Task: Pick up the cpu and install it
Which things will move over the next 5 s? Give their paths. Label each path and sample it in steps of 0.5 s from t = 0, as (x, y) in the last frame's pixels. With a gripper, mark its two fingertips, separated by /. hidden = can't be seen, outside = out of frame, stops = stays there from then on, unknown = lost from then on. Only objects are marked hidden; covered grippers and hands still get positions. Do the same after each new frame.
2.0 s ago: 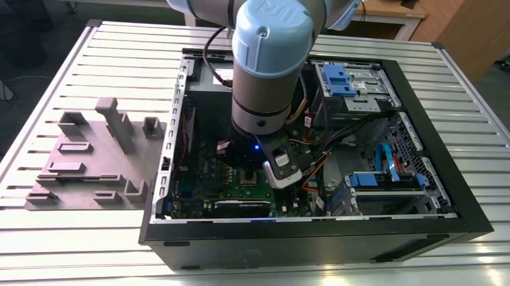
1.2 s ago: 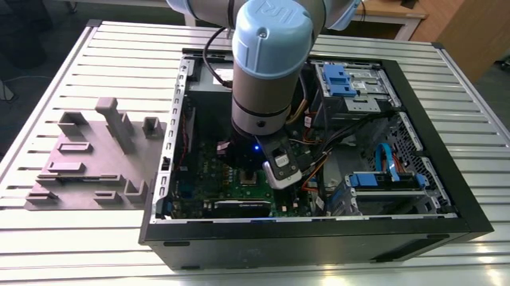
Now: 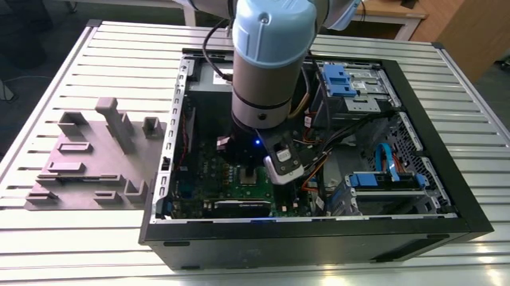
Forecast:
gripper: (253, 175)/(253, 175) (254, 170)/(253, 170) (254, 169)/(253, 169) (254, 168)/(254, 168) (254, 168)/(254, 168) (255, 168)/(255, 168) (258, 168)/(258, 168) (261, 168)/(261, 168) stops

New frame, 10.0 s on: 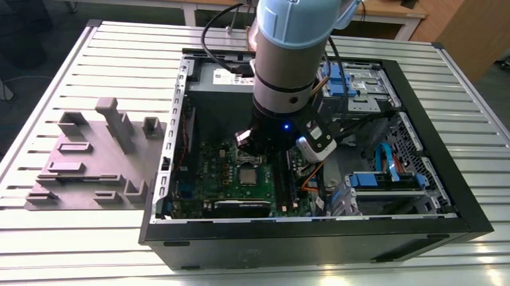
gripper: (271, 162)/(271, 162) (271, 160)/(271, 160) (270, 157)/(270, 157) (270, 157)/(270, 157) (269, 155)/(269, 155) (269, 153)/(269, 153) stops

